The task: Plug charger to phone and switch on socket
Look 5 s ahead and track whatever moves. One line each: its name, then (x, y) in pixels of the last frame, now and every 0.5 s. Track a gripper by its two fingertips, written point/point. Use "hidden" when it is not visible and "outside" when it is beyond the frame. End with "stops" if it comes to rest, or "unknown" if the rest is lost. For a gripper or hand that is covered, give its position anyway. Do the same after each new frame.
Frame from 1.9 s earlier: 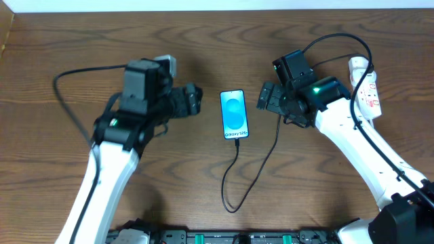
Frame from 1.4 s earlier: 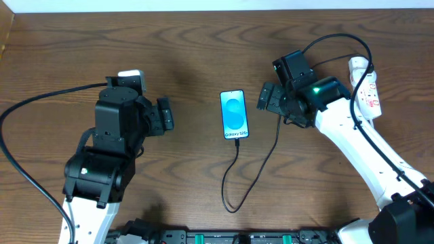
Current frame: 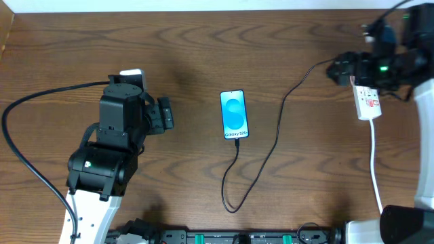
robot's right gripper: (330, 72)/(364, 77) (376, 71)/(407, 82) (364, 77)/(389, 88) (359, 70)/(384, 76) (352, 76)/(377, 81) (349, 80)/(374, 84) (350, 79)/(375, 85) (350, 77)/(374, 86) (346, 76)/(370, 86) stops

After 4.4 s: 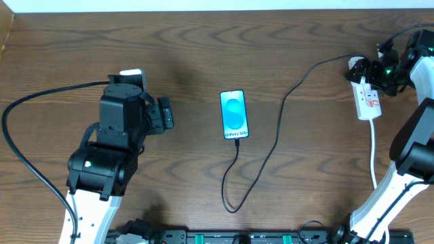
robot's left gripper: (129, 104)/(165, 100) (129, 104)/(165, 100) (129, 104)/(165, 100) (129, 104)/(165, 100) (129, 104)/(165, 100) (129, 116)/(164, 113) (135, 129)/(167, 126) (131, 132)/(162, 129) (117, 143)/(146, 134) stops
robot's right gripper: (346, 76)/(370, 86) (340, 78)/(364, 89) (374, 77)/(409, 94) (381, 80)/(417, 99) stops

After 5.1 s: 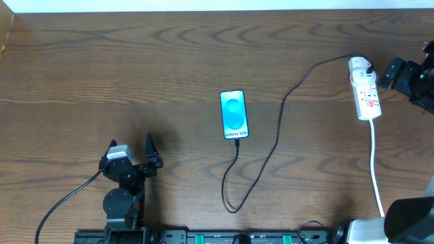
robot's right gripper: (381, 81)/(418, 99) (381, 81)/(418, 99) (381, 81)/(418, 99) (383, 79)/(420, 98) (358, 58)/(395, 73) (335, 66)/(371, 75) (325, 109)/(359, 114) (320, 134)/(353, 137) (321, 136)/(357, 135) (312, 140)/(350, 133) (314, 139)/(352, 133)

